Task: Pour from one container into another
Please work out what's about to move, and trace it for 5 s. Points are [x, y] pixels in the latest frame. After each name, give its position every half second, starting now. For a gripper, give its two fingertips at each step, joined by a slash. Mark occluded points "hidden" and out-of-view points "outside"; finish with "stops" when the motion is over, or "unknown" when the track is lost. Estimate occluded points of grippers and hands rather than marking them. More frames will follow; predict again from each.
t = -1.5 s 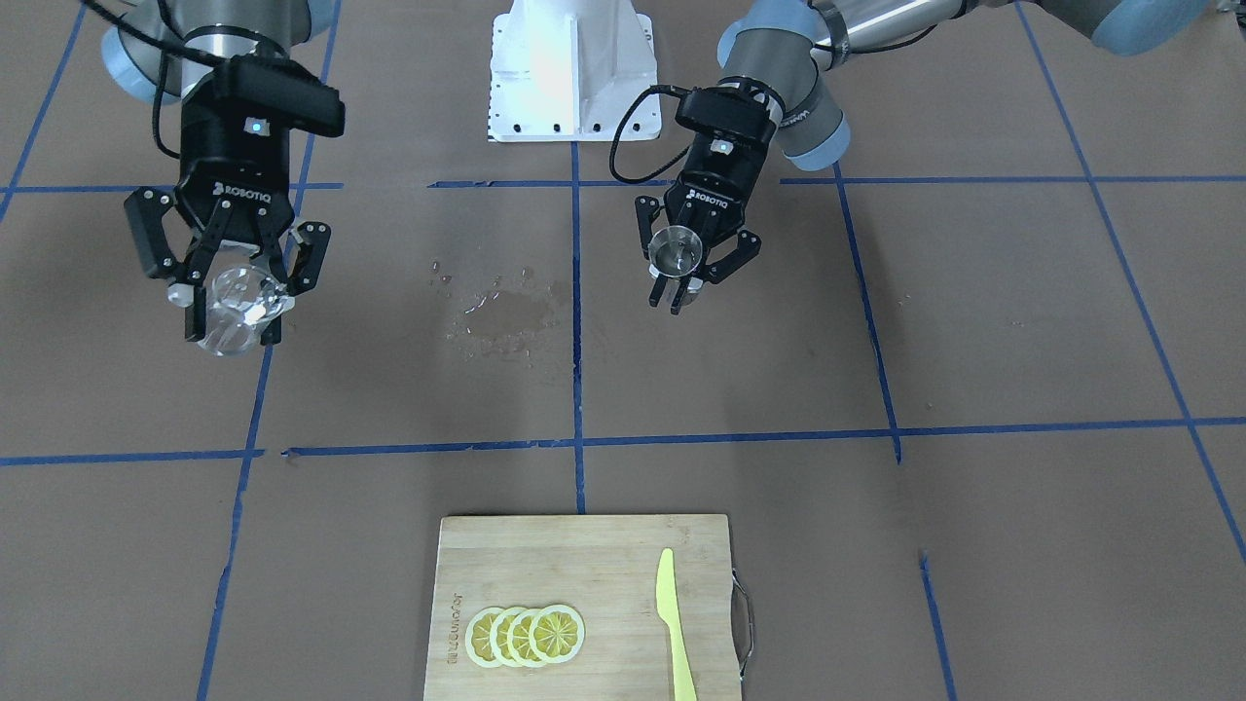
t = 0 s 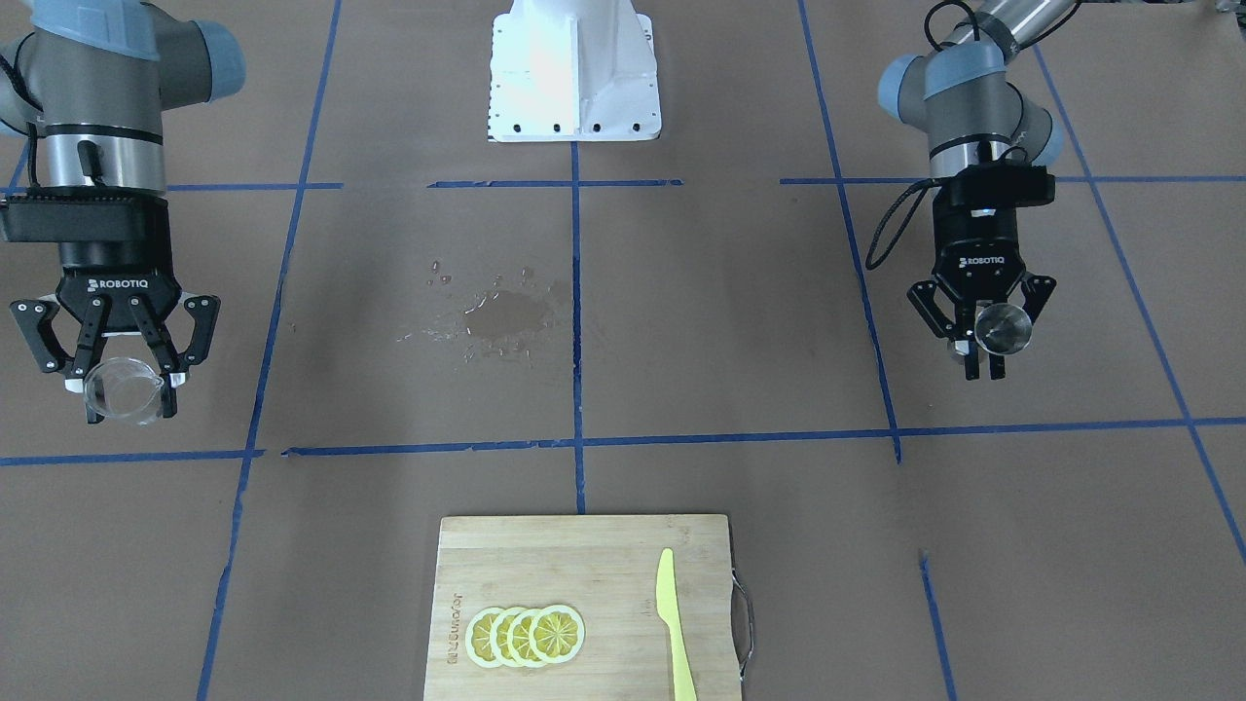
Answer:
clear glass measuring cup: [123, 391] [104, 384] [86, 376] [83, 363] [85, 350] [86, 341] stops
steel double-cone jigger: [993, 333] [1027, 327] [1061, 321] [1042, 317] [1007, 313] [977, 310] [952, 307] [928, 305] [919, 303] stops
robot's left gripper: [995, 378]/[975, 379] [1046, 364]/[1029, 366] [1073, 351]/[1062, 357] [1064, 349]/[1055, 356] [1019, 341]/[1009, 348] [988, 338]/[977, 344] [937, 331]/[926, 336] [935, 330]/[924, 335] [939, 333]/[925, 340] [950, 327]/[918, 342] [952, 317]/[907, 337]
robot's right gripper: [166, 418]/[102, 423] [144, 410]/[83, 413] [123, 404]/[69, 406] [130, 386]/[81, 387] [121, 371]/[73, 371] stops

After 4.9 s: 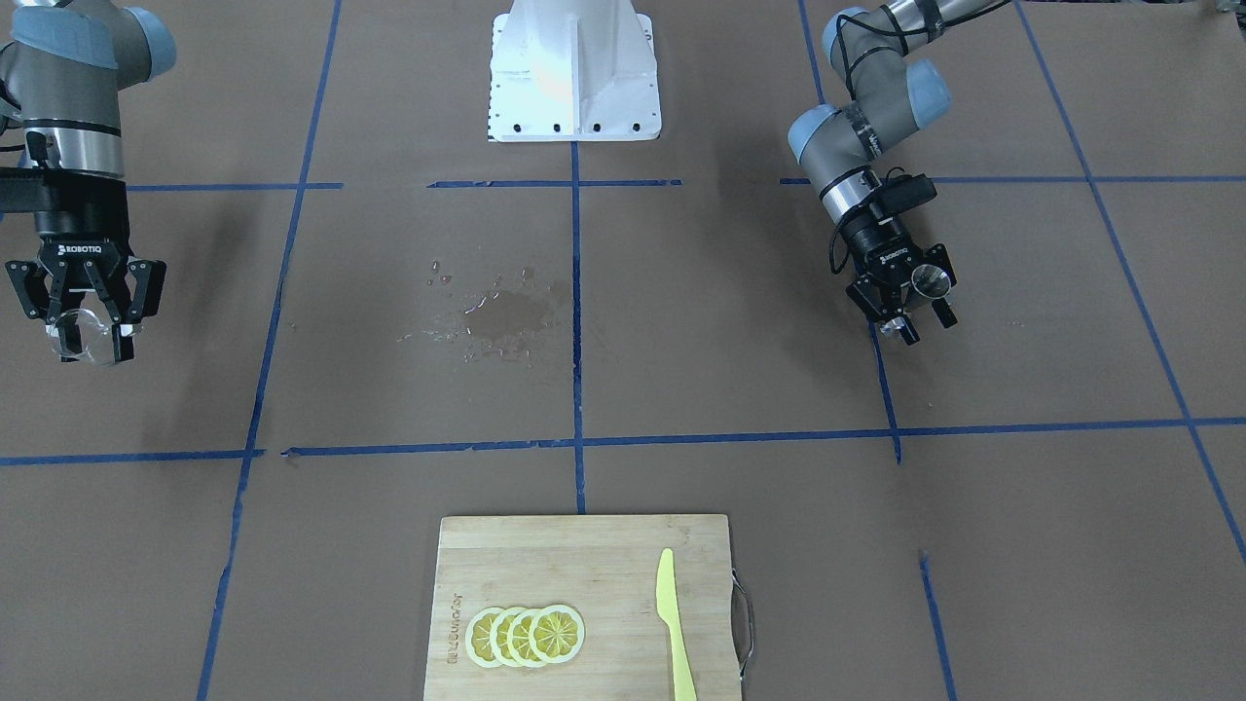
clear glass measuring cup: [86, 335] [100, 327] [115, 320] [134, 313] [171, 313] [208, 312] [234, 312] [240, 312] stops
robot's left gripper: [951, 322]/[912, 339] [962, 298]/[906, 322] [951, 265]/[894, 286] [938, 241]/[880, 261] [918, 199]/[858, 219] [907, 166]/[843, 184] [907, 161]/[842, 178] stops
robot's right gripper: [121, 361]/[75, 362] [116, 360]/[69, 360] [125, 352]/[80, 351] [163, 331]/[120, 331] [194, 320]/[153, 319] [237, 327]/[198, 327] [256, 330]/[218, 330] [262, 327]/[224, 327] [278, 318]/[211, 319] [283, 308]/[214, 311] [260, 277]/[190, 283]

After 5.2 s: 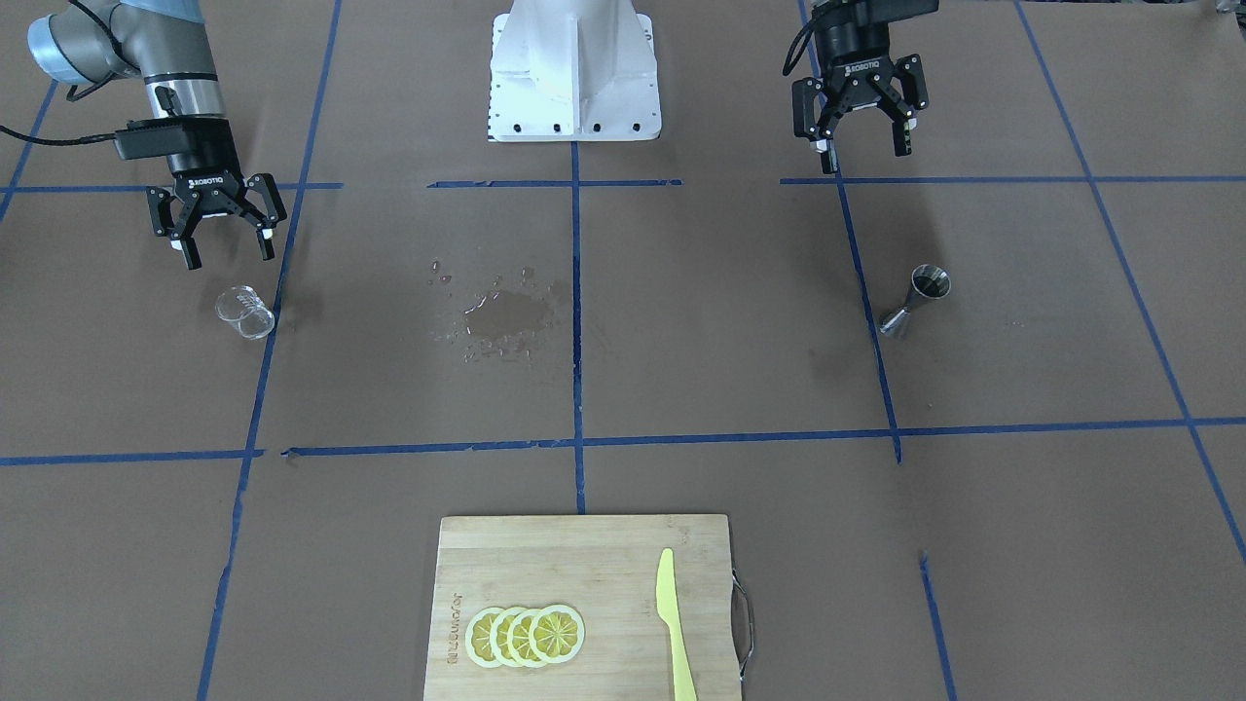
robot's left gripper: [901, 158]/[834, 174] [881, 154]/[810, 169] [887, 161]/[806, 170] [952, 192]/[859, 189] [1211, 294]/[1093, 274] outside outside outside outside stops
robot's right gripper: [267, 261]/[199, 269] [266, 210]/[200, 222] [218, 194]/[148, 204] [114, 192]/[34, 209] [21, 210]/outside outside outside outside outside outside outside

